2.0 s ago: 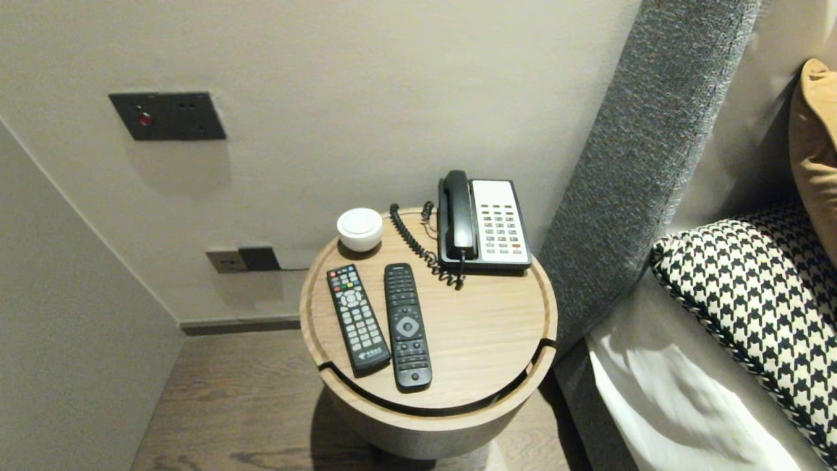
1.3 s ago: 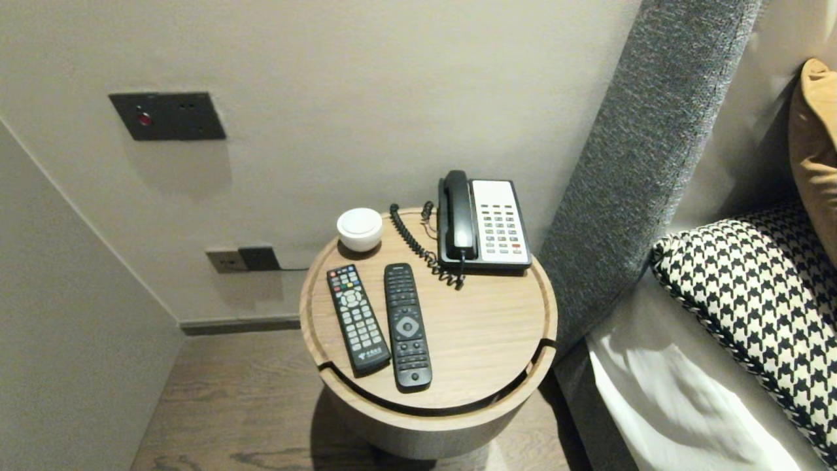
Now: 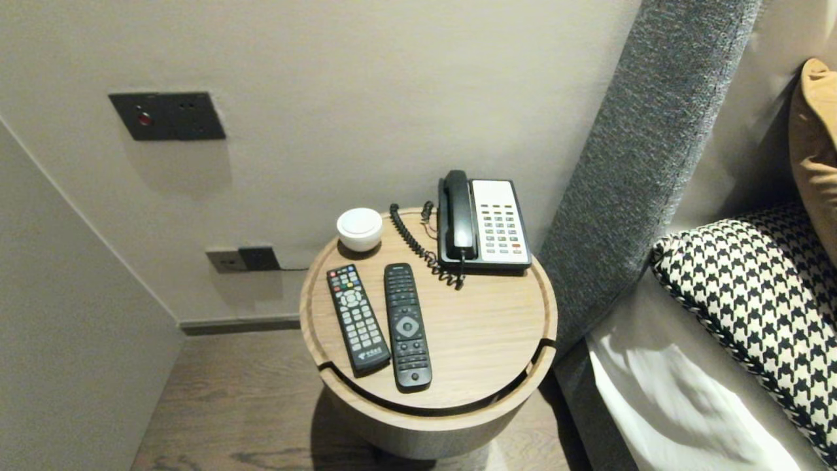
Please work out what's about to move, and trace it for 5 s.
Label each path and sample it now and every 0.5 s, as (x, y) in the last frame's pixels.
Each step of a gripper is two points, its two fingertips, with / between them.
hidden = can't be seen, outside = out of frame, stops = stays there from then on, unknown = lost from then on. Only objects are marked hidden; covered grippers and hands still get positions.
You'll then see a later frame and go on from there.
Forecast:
wooden nightstand drawer: (430, 361) (430, 361) (430, 361) (430, 361) (430, 361) (430, 361) (432, 374) (436, 392) (439, 411) (442, 426) (446, 440)
robot's left gripper: outside (113, 337)/(115, 336) (248, 367)/(250, 367) (300, 364)/(301, 363) (319, 362)/(321, 362) (331, 359)/(333, 359) (335, 366)/(336, 366) (340, 379)/(342, 378) (337, 411)/(338, 411) (345, 436)/(347, 436) outside

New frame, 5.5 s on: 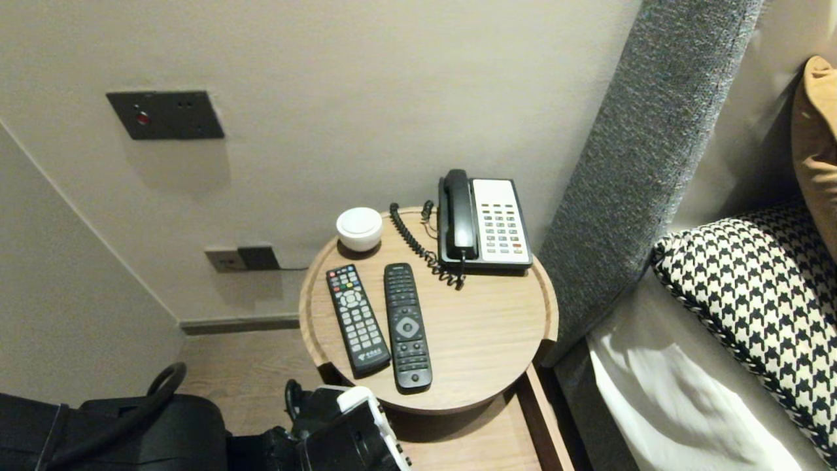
robot's left gripper: outside outside (353, 417)/(354, 418) (323, 289)/(324, 288) (324, 267)/(326, 267) (322, 276)/(349, 265) (322, 303)/(371, 281) (321, 315)/(379, 290) (320, 320)/(382, 297) (333, 319)/(378, 302) (345, 314)/(375, 304)

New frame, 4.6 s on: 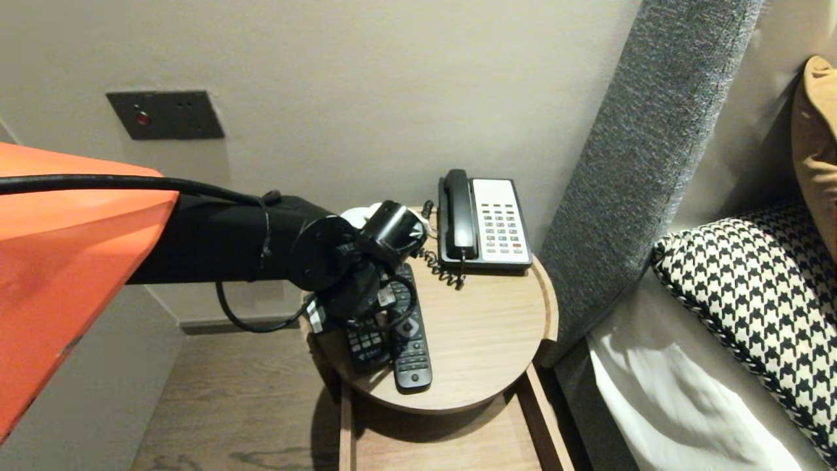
black remote with white and coloured buttons: (357, 319) (362, 315) (351, 302) (328, 334) (324, 411) (322, 453) hidden hidden hidden hidden hidden
robot's left gripper: (338, 317)/(376, 303) (345, 312)/(375, 302) (335, 291)/(368, 281) (314, 321)/(354, 310) (281, 414)/(330, 410) outside outside outside outside (358, 464)/outside (372, 462)/(413, 468)

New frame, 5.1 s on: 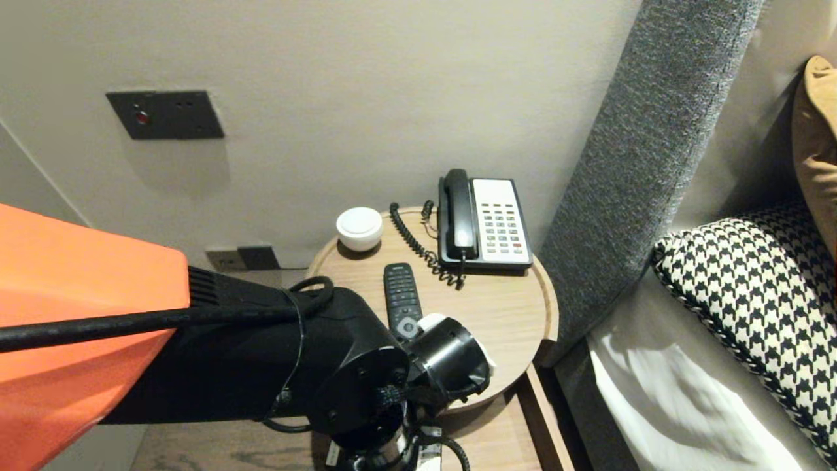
robot's left gripper: (375, 461)/(415, 467) (389, 447)/(427, 451) (390, 444)/(426, 448) (392, 444)/(427, 448) (390, 447)/(425, 452) (391, 441)/(425, 446) (395, 437)/(429, 441) (393, 439)/(427, 444) (393, 442)/(427, 447) (386, 442)/(444, 451) (373, 431)/(444, 444)

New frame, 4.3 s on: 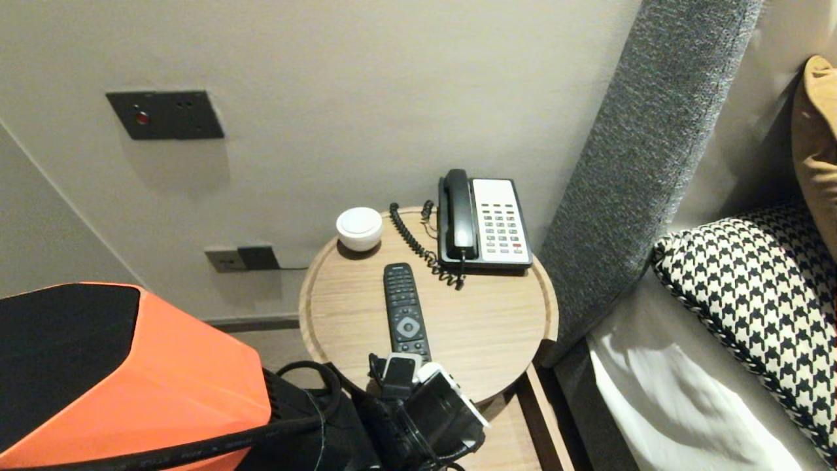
robot's left gripper: (387, 441)/(438, 449) (382, 432)/(449, 442) (348, 431)/(411, 441) (338, 417)/(339, 417) (342, 326)/(343, 326) (371, 293)/(392, 288) (377, 311)/(425, 298) (378, 317)/(436, 303) (392, 317)/(428, 309) (399, 315)/(429, 309) (396, 308)/(430, 302)

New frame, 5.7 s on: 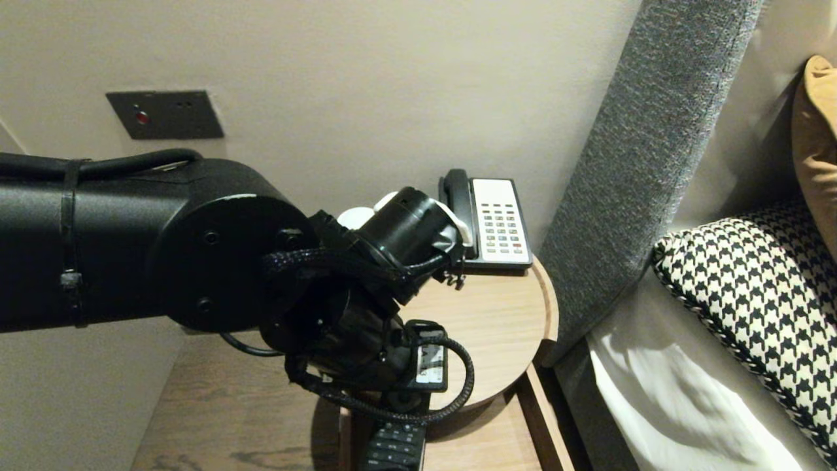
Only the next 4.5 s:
black remote with round silver pad: (407, 404) (442, 432) (478, 459) (510, 467) (534, 470) hidden hidden hidden hidden hidden
robot's left gripper: (394, 377)/(435, 378) (415, 418)/(458, 428) (452, 429)/(497, 442) (486, 420)/(532, 440) (508, 441)/(555, 467) (511, 455)/outside (499, 461)/outside (482, 460)/outside (478, 460)/outside (460, 444)/(496, 454)

